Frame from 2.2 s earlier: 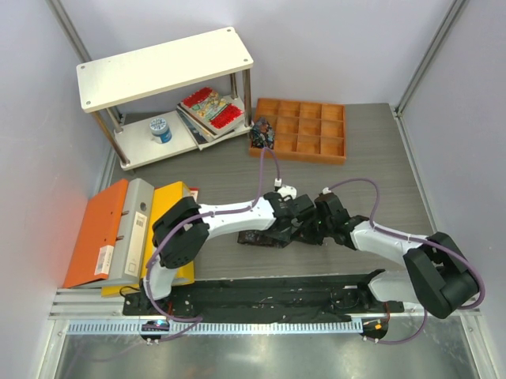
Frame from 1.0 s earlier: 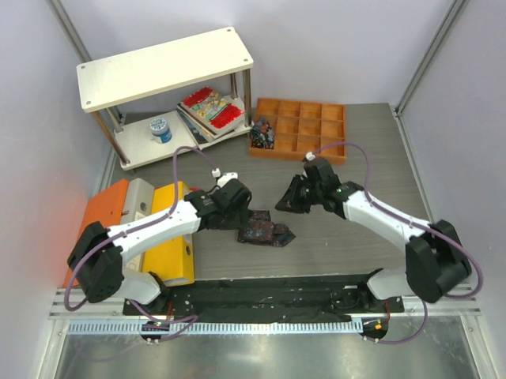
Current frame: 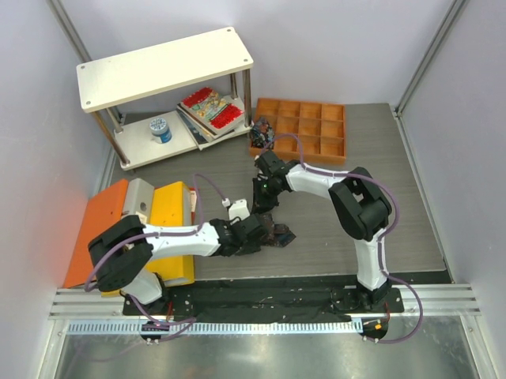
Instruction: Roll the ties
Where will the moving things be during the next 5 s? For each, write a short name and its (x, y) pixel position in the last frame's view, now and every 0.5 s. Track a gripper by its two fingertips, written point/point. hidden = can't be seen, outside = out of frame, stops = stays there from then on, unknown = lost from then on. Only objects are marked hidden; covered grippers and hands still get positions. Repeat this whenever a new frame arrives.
dark brown patterned tie: (264, 231) (270, 239) (268, 245) (266, 247) (265, 244) (264, 243) (264, 243) (262, 243) (262, 242) (261, 239) (260, 225)
robot's left gripper: (247, 247)/(256, 245) (251, 241)/(259, 240) (243, 242)/(256, 241) (228, 249)/(250, 248) (237, 250)/(258, 244) (241, 249)/(260, 242) (241, 247)/(259, 239) (245, 245)/(261, 236) (253, 240)/(264, 233) (258, 237)/(259, 236) (259, 224)/(259, 224)
robot's right gripper: (253, 214)/(255, 214) (262, 224)/(264, 225) (265, 227)/(267, 228) (271, 227)/(273, 227) (279, 226)/(279, 226) (278, 230)/(279, 230) (276, 229)/(276, 229) (272, 232)/(272, 232) (269, 232)/(269, 232) (267, 232)/(267, 232) (286, 217)/(287, 217)

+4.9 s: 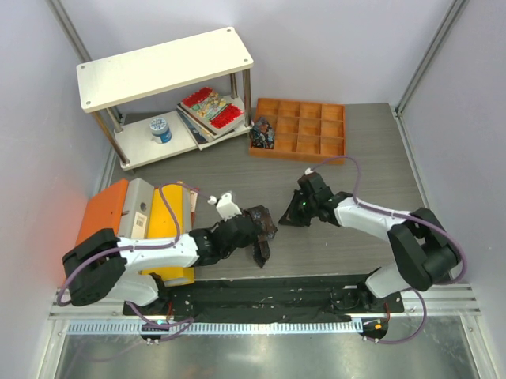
dark brown patterned tie: (260, 229) (269, 186) (282, 137) (281, 134) (284, 135) (287, 133) (288, 132) (288, 136) (287, 139) stops
robot's left gripper: (258, 228)/(259, 227) (261, 183)/(261, 182) (280, 131)/(281, 131) (277, 127)/(277, 127) (282, 129)/(282, 129) (286, 126)/(286, 125) (286, 121)/(287, 121) (283, 123)/(284, 123) (279, 136)/(280, 136) (286, 139)/(286, 139) (283, 141)/(284, 141)
robot's right gripper: (281, 222)/(282, 222) (309, 206)/(310, 207) (321, 213)/(321, 214) (328, 218)/(328, 219) (343, 218)/(344, 218) (346, 223)/(347, 224) (346, 224)/(347, 224) (347, 224)/(347, 224) (346, 227)/(346, 227) (345, 227)/(346, 227) (342, 225)/(343, 225)

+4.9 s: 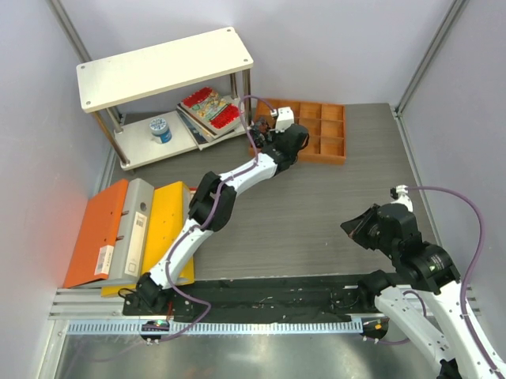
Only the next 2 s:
robot's left gripper: (284, 140)/(284, 140) (277, 150)/(289, 149) (270, 149)/(294, 149) (255, 148)/(284, 148) (198, 193)/(229, 193)
robot's right gripper: (343, 225)/(343, 225) (340, 223)/(340, 224) (342, 220)/(343, 220) (344, 215)/(345, 215) (340, 216)/(342, 217)

